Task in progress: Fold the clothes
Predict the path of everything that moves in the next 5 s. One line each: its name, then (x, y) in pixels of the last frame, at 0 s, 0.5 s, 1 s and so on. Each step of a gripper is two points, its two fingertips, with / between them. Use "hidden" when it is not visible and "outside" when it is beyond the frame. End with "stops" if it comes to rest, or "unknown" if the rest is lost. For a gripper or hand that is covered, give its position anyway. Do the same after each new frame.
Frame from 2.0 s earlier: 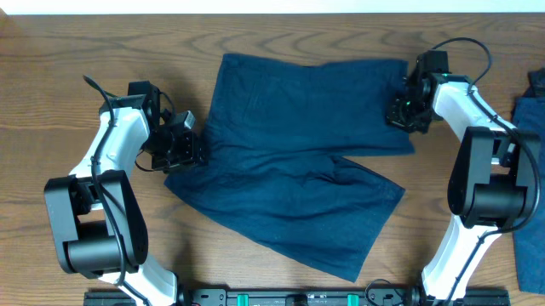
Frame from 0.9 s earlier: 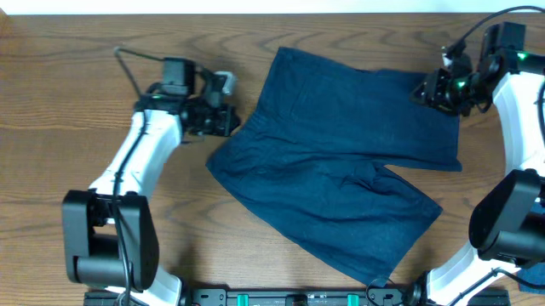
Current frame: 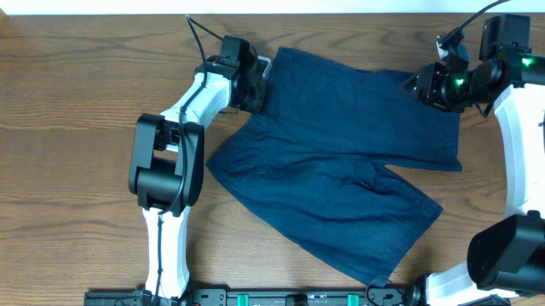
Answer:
navy blue shorts: (338, 160) (338, 160) (338, 160) (322, 154) (281, 139) (265, 133) (270, 132) (281, 131) (287, 131) (292, 132) (298, 133)
robot's left gripper: (256, 102)/(260, 103) (202, 104)/(206, 104) (282, 95)/(291, 101) (273, 106)/(280, 110) (193, 108)/(200, 108) (181, 97)/(197, 97) (180, 131)/(198, 130) (195, 181)/(211, 179) (197, 172)/(214, 170) (193, 184)/(209, 182) (191, 193)/(208, 191)
robot's right gripper: (398, 89)/(409, 94) (403, 91)/(416, 96) (406, 98)/(421, 104) (406, 103)/(421, 109) (405, 99)/(421, 105) (364, 149)/(381, 151) (368, 154)/(368, 154) (395, 141)/(404, 145) (383, 179)/(394, 186) (401, 194)/(404, 195) (398, 216)/(413, 225)

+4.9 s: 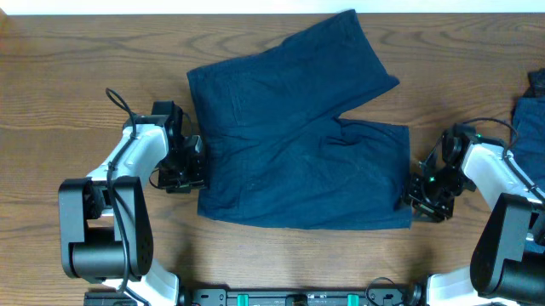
navy blue shorts: (298, 133) (298, 133) (298, 133) (298, 133) (297, 133) (292, 135) (282, 128) (274, 151) stops
robot's left gripper: (191, 192)/(208, 189) (191, 200)/(208, 198) (203, 215)/(220, 209) (204, 223)/(220, 217) (199, 223)/(218, 215) (212, 219)/(213, 218) (197, 213)/(198, 213) (201, 225)/(202, 224) (204, 229)/(205, 229) stops
robot's right gripper: (397, 210)/(413, 220) (402, 218)/(402, 218) (399, 215)/(399, 215) (398, 214)/(398, 214) (397, 212)/(397, 212) (398, 210)/(398, 210) (415, 172)/(415, 172) (469, 150)/(469, 150) (435, 169)/(448, 177) (391, 222)/(412, 237) (384, 227)/(384, 227)

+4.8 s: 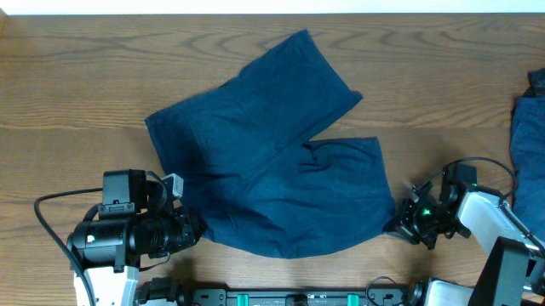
navy blue shorts: (272, 157) (275, 148) (278, 139) (287, 137) (297, 134) (300, 131) (296, 130) (293, 130) (308, 139) (326, 147) (325, 146)
robot's left gripper: (203, 228)/(204, 228) (204, 229)/(205, 228) (209, 228)/(210, 228) (233, 228)/(234, 228) (210, 196)/(211, 196) (201, 153)/(202, 152) (154, 163)/(192, 147) (188, 173)/(215, 166) (198, 177)/(199, 177) (190, 153)/(196, 152) (242, 138)/(243, 138)
robot's right gripper: (385, 229)/(388, 231) (419, 179)/(419, 179) (433, 159)/(433, 159) (468, 103)/(468, 103) (395, 48)/(395, 48) (375, 41)/(375, 41) (363, 40)/(381, 53) (373, 104)/(384, 108) (403, 161)/(403, 161) (409, 145)/(421, 150) (390, 100)/(392, 101)

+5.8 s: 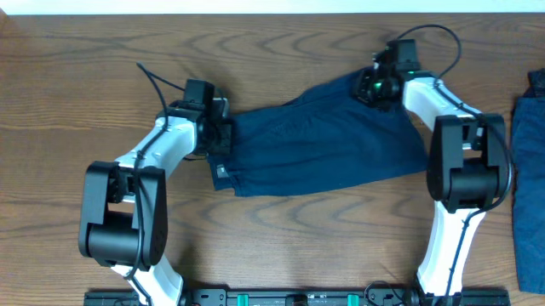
navy blue shorts: (324, 143) (347, 146) (346, 147) (344, 148) (341, 150) (339, 152) (339, 152) (339, 152) (330, 150) (302, 146) (274, 141)
robot's left gripper: (222, 146)/(225, 146) (191, 144)/(207, 143) (250, 145)/(258, 146) (252, 164)/(260, 166) (243, 164)/(250, 166) (239, 166)/(251, 168) (196, 138)/(231, 134) (211, 152)/(237, 143) (238, 143)/(260, 138) (264, 150)/(265, 150) (210, 132)/(211, 132)
robot's right gripper: (353, 94)/(354, 94) (398, 115)/(404, 119) (359, 126)/(363, 127) (327, 101)/(328, 101) (387, 107)/(393, 110) (379, 143)/(382, 145) (375, 145)/(380, 147) (349, 147)/(353, 148) (349, 161)/(353, 161) (352, 162)/(354, 162) (363, 136)/(365, 137)

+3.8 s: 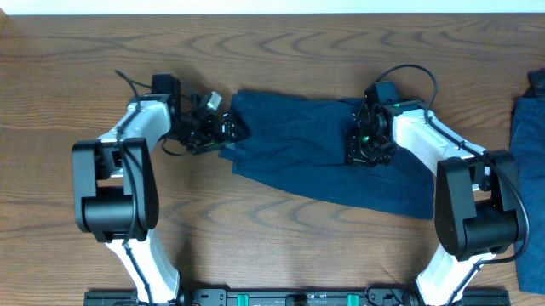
navy blue shorts: (339, 152) (311, 147) (283, 142) (271, 141) (297, 148) (298, 152) (298, 156) (302, 151) (305, 153) stops
robot's left gripper: (225, 145)/(249, 138) (259, 145)/(268, 144) (232, 160)/(233, 160) (232, 117)/(233, 117) (279, 136)/(280, 136) (280, 144)/(282, 144) (262, 137)/(263, 137) (287, 122)/(288, 122) (313, 140)/(314, 141) (294, 145)/(325, 151) (302, 130)/(320, 132)
robot's right gripper: (347, 161)/(350, 162) (351, 161)/(354, 162) (355, 156)/(357, 156) (371, 128)/(373, 129) (378, 137)/(380, 138) (374, 149)/(374, 149) (339, 173)/(339, 173) (330, 177)/(330, 177) (328, 177)/(331, 178) (352, 182)/(362, 184) (379, 148)/(391, 151)

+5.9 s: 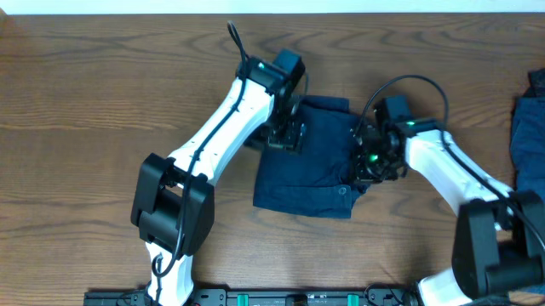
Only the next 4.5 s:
navy blue shorts: (313, 159) (314, 159) (314, 161) (317, 163) (316, 163) (307, 159) (307, 159) (276, 144) (225, 119) (174, 94)
robot's left gripper: (264, 150)/(295, 156) (263, 183)/(273, 186) (260, 143)/(280, 146) (277, 187)/(292, 189) (258, 143)/(273, 143) (231, 149)/(257, 138) (237, 192)/(264, 177) (278, 186)/(298, 174) (272, 145)/(273, 145) (145, 79)/(146, 79)
robot's right gripper: (350, 180)/(350, 180) (375, 182)/(375, 182) (360, 119)/(362, 119) (353, 153)/(353, 153) (362, 172)/(362, 172) (338, 132)/(339, 132) (336, 151)/(336, 151) (337, 151)/(337, 151) (352, 153)/(352, 153) (375, 124)/(375, 124)

